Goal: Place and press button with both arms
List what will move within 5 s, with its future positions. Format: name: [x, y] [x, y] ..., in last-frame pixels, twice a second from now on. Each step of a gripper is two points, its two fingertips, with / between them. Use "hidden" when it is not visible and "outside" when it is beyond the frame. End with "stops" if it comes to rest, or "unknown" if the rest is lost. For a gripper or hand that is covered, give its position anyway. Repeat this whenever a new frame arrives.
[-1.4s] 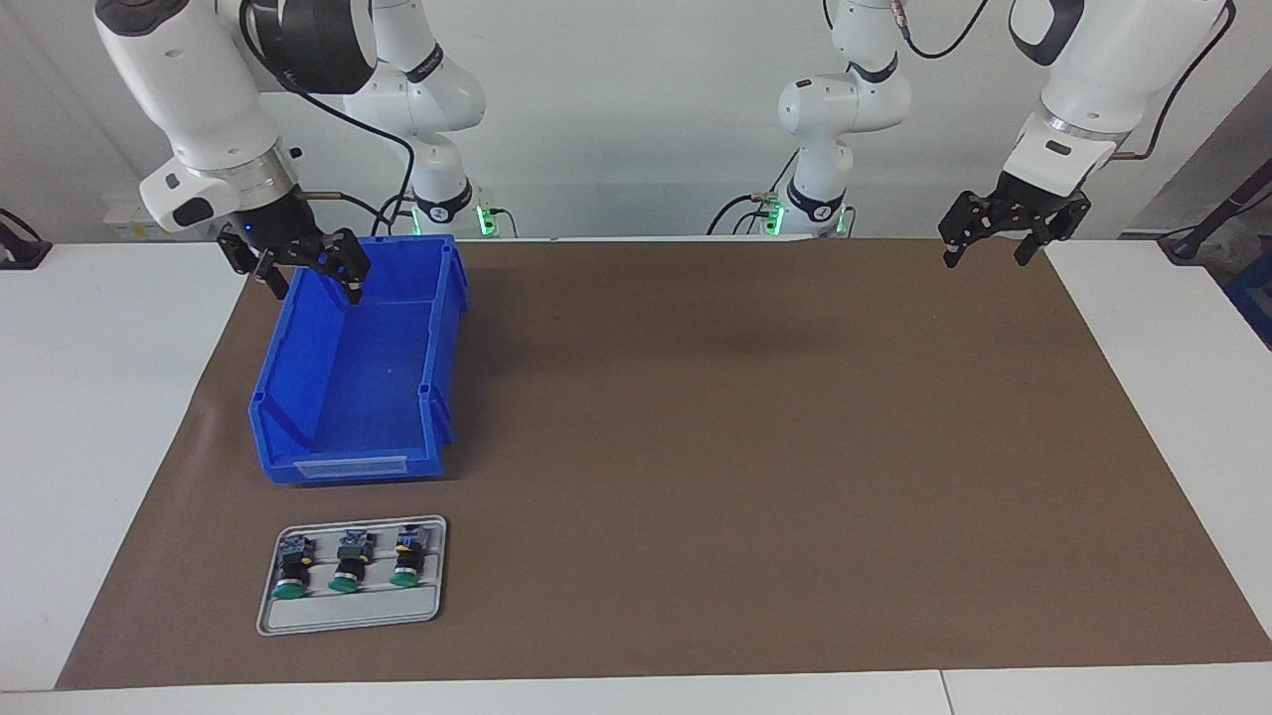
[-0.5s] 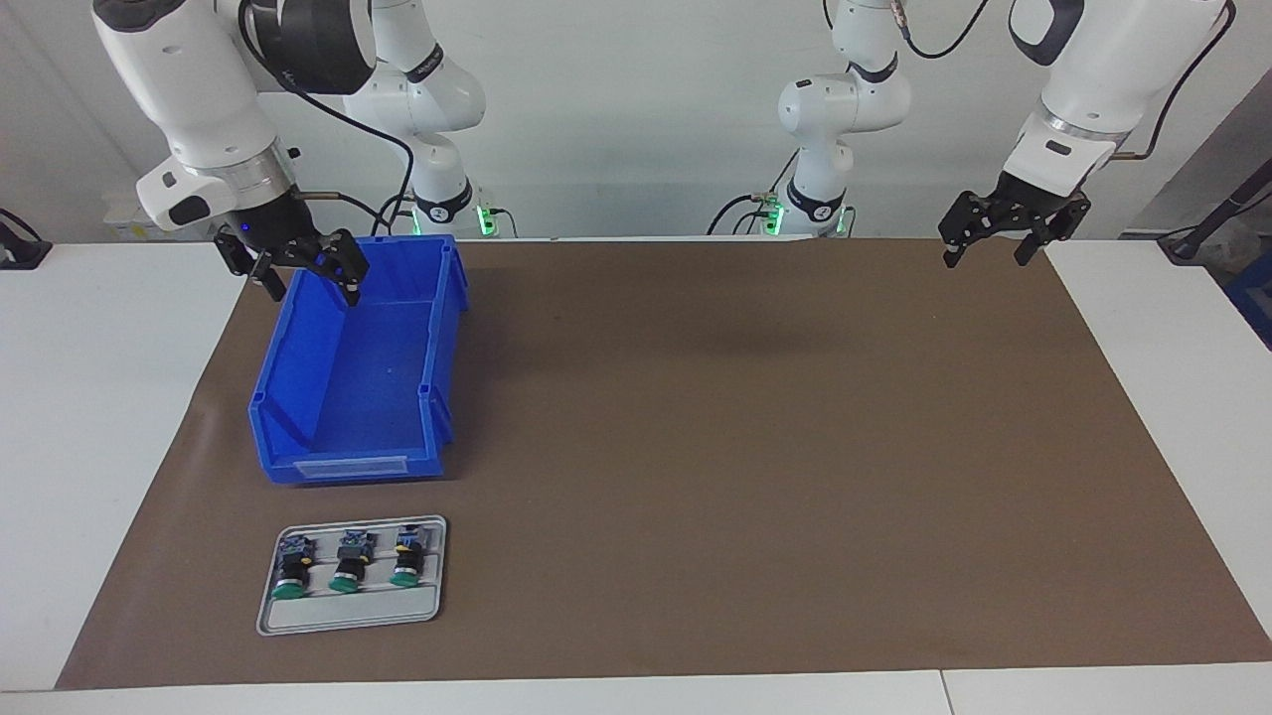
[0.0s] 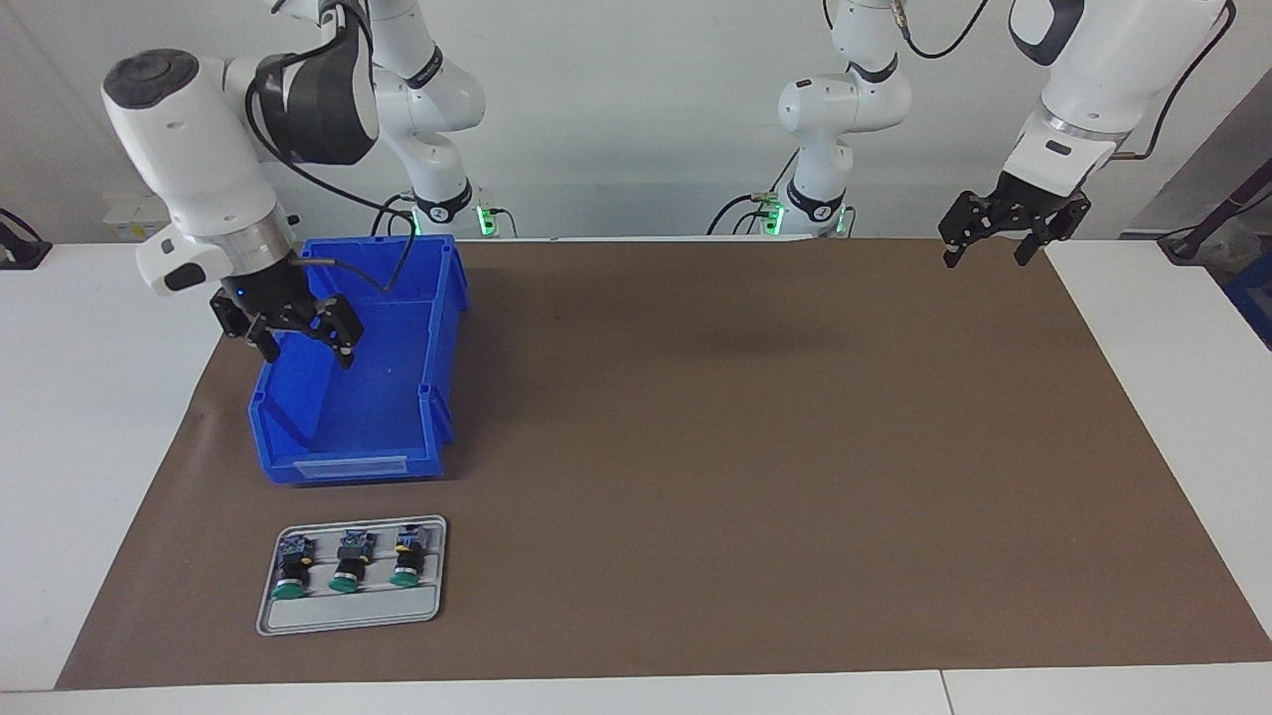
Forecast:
green push button: [352, 560] [352, 560] [352, 560] [351, 560] [347, 560] [344, 560] [347, 542] [414, 510] [533, 465] [635, 423] [677, 412]
robot's right gripper: [277, 358]/[346, 364] [281, 457]/[346, 465] [295, 527]/[358, 534] [309, 547]/[370, 550] [317, 553]/[377, 551] [335, 556]/[363, 555] [326, 540]/[354, 540] [407, 497]/[430, 507] [546, 455]/[559, 474] [639, 412]/[647, 432] [687, 404]/[690, 423]

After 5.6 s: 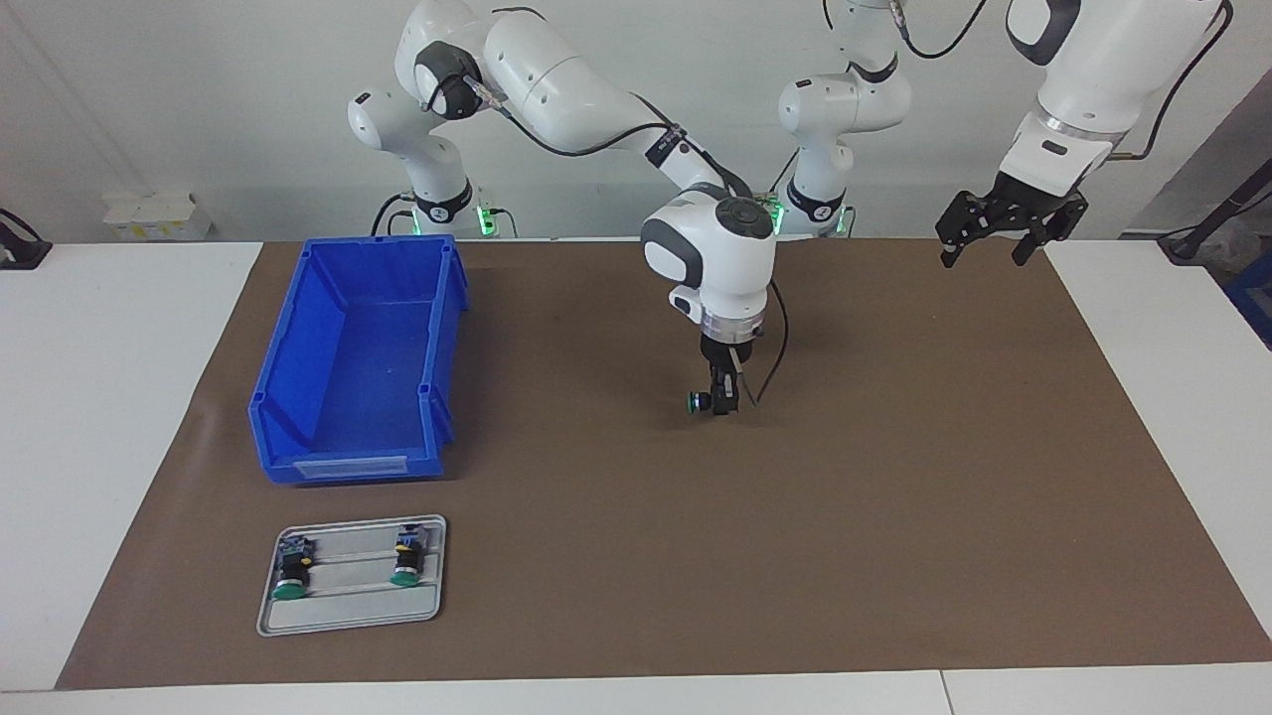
robot's left gripper: [952, 261]/[1018, 258] [947, 260]/[1014, 260] [902, 272]/[967, 301] [819, 290]/[865, 330] [751, 329]/[780, 372] [738, 337]/[756, 380] [714, 353]/[726, 397] [703, 366]/[712, 409] stops
robot's right gripper: [717, 395]/[720, 413] [722, 390]/[726, 408] [712, 371]/[723, 412] [611, 352]/[629, 394] [528, 348]/[556, 387] [409, 337]/[461, 362] [325, 332]/[391, 339] [294, 294]/[364, 301] [299, 283]/[368, 291] [290, 282]/[359, 291] [289, 282]/[358, 291]

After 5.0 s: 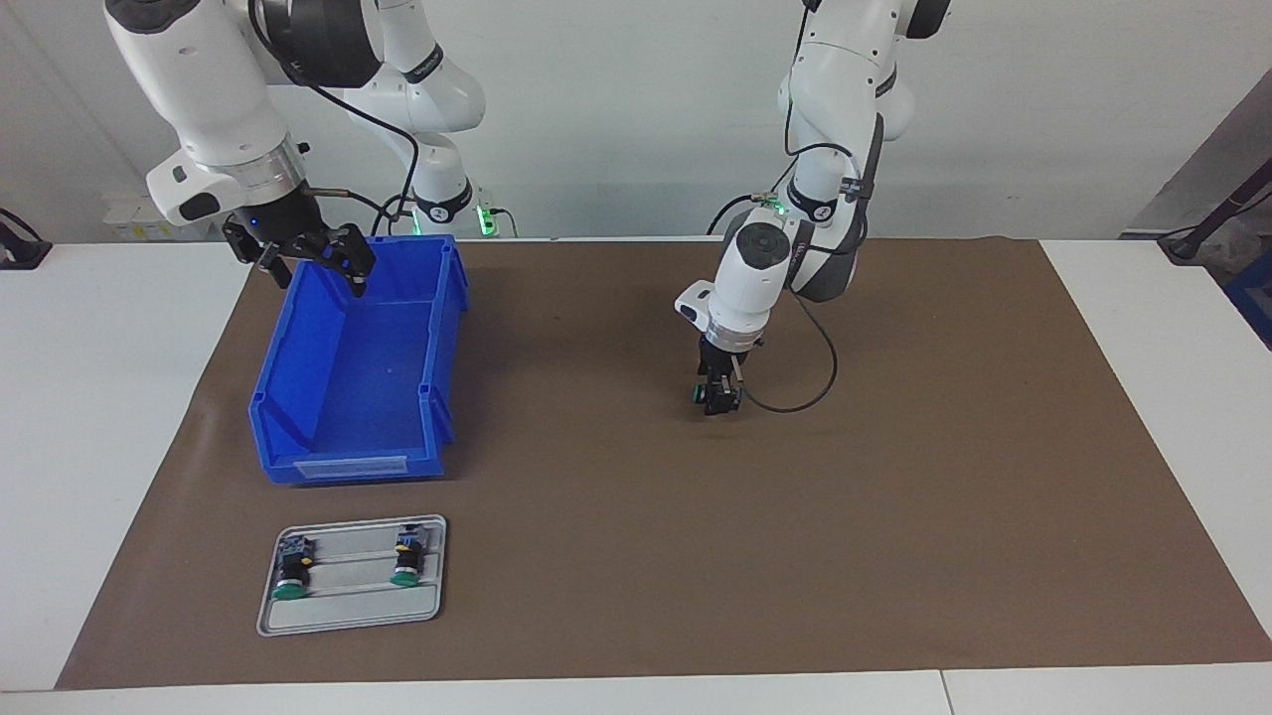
green push button: [718, 397] [719, 398] [721, 399] [724, 400] [761, 417] [787, 423] [798, 419] [789, 403] [767, 382] [756, 364] [747, 347]
robot's left gripper: [702, 376]/[709, 412] [702, 384]/[707, 408] [706, 389]/[710, 409] [713, 397]/[720, 417] [746, 417]/[760, 436] [773, 421]/[790, 441] [784, 419]/[801, 439] [777, 401]/[794, 421] [752, 383]/[768, 402] [734, 354]/[747, 373] [733, 342]/[746, 361]

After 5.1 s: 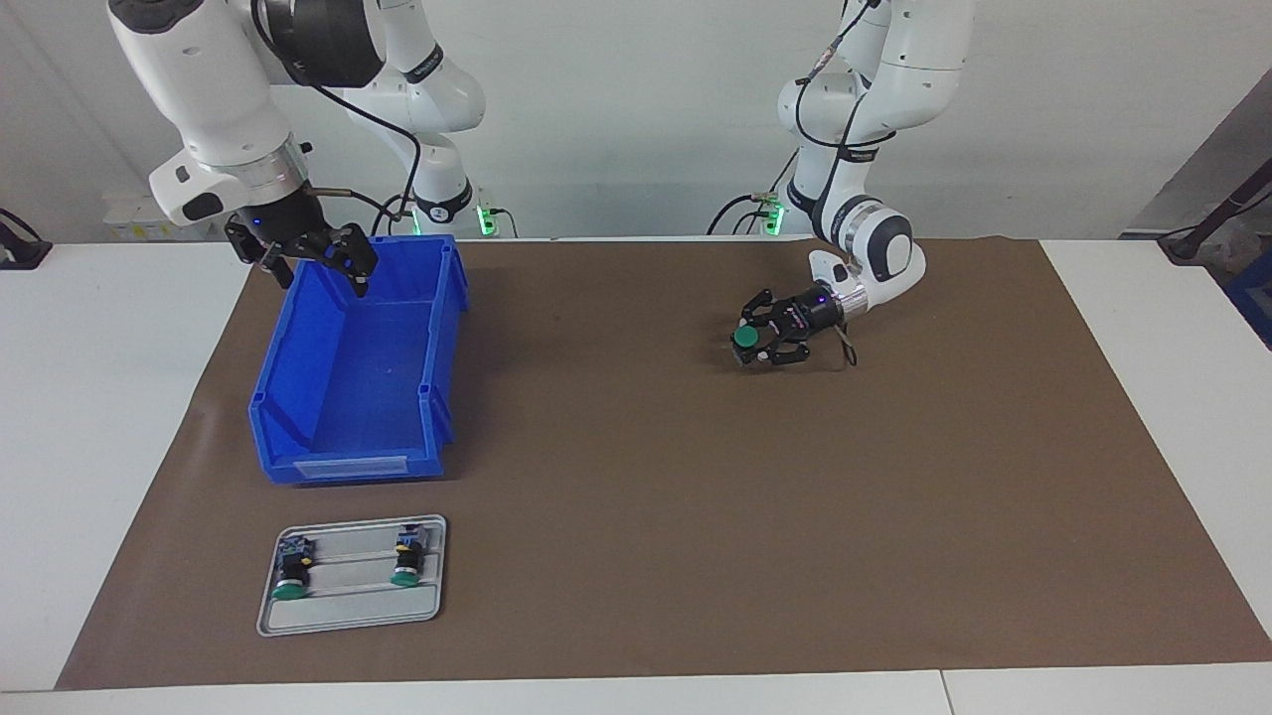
robot's left gripper: [733, 341]/[744, 360] [728, 335]/[739, 353] [727, 333]/[739, 352] [727, 327]/[744, 353] [731, 321]/[755, 358] [733, 320]/[759, 359] [781, 325]/[809, 364] [833, 330]/[860, 376] [862, 303]/[894, 356] [826, 274]/[873, 315] [787, 254]/[840, 283]

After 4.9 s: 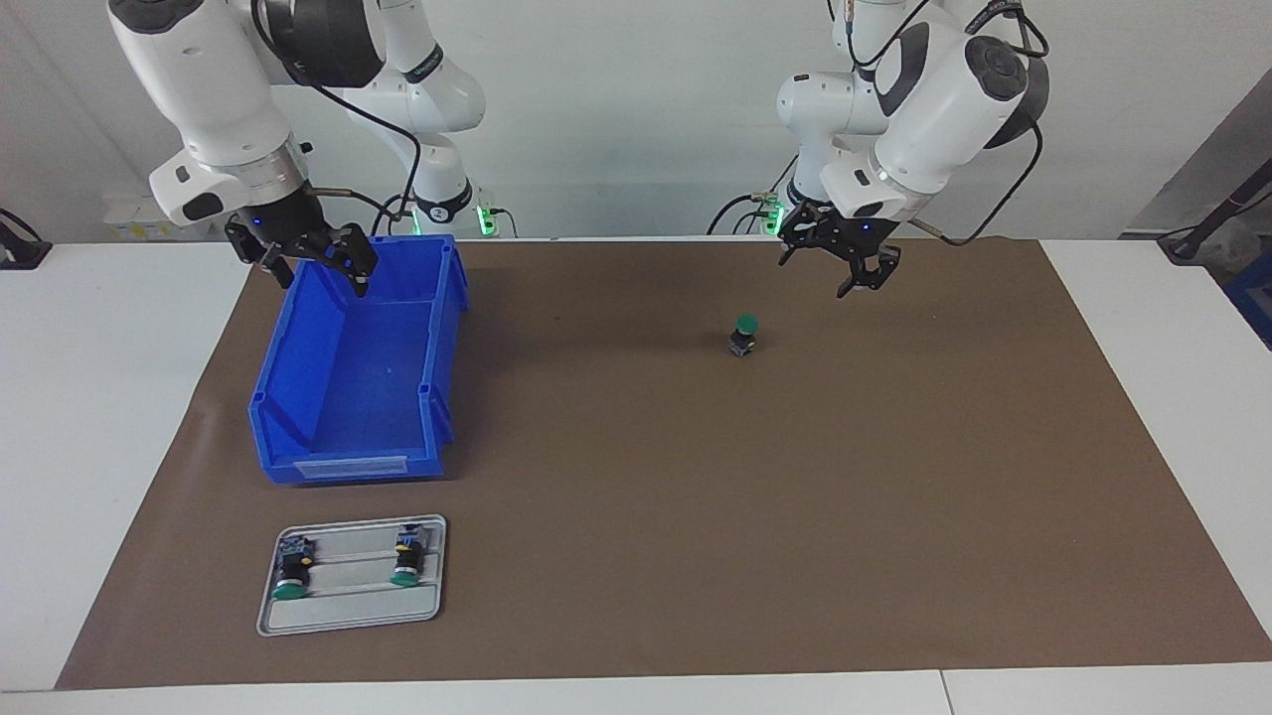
robot's left gripper: [786, 261]/[840, 291] [789, 257]/[839, 267] [800, 269]/[802, 270] [774, 298]/[774, 298] [755, 313]/[756, 313] [745, 318]/[746, 318] [745, 322]/[746, 322] [745, 323]/[746, 323] [779, 327]/[780, 327] [919, 288]/[928, 288] [963, 261]/[978, 261]
robot's right gripper: [292, 282]/[361, 291] [292, 282]/[361, 291] [292, 282]/[361, 291] [292, 282]/[361, 291] [292, 282]/[361, 291] [292, 282]/[361, 291] [292, 282]/[361, 291] [292, 282]/[361, 291] [293, 282]/[362, 290] [301, 283]/[370, 290] [382, 287]/[450, 296]

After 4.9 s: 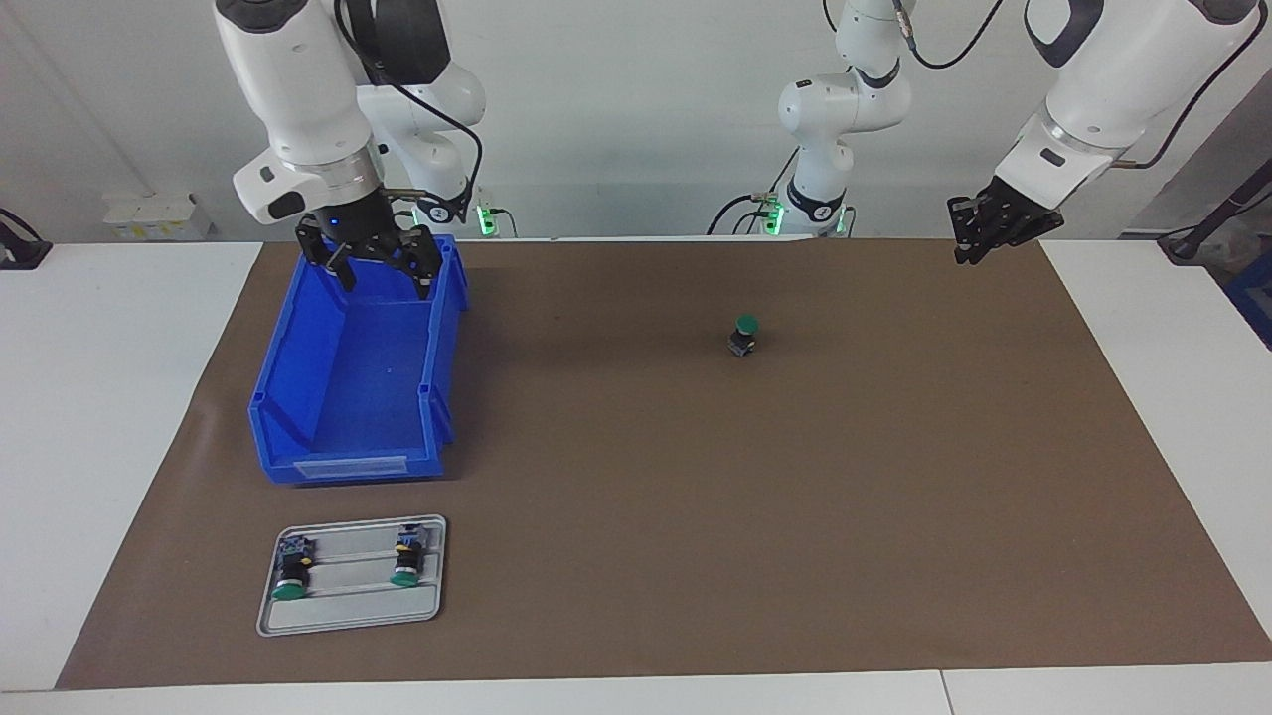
green push button: [743, 336] [743, 336] [743, 336] [743, 336] [743, 336] [743, 336] [743, 336] [743, 336] [741, 335] [738, 334] [697, 326]
robot's left gripper: [963, 256]/[974, 256] [938, 271]/[992, 273] [926, 296]/[993, 298] [939, 296]/[1005, 296] [945, 294]/[1012, 294] [945, 291]/[1013, 291] [959, 291]/[1025, 289] stops
robot's right gripper: [351, 286]/[420, 294] [478, 281]/[540, 292] [590, 286]/[645, 302] [657, 291]/[705, 312] [694, 291]/[740, 310] [717, 308]/[759, 328] [726, 316]/[764, 334] [731, 321]/[765, 337] [735, 328]/[756, 338] [734, 328]/[755, 337] [683, 314]/[705, 325]

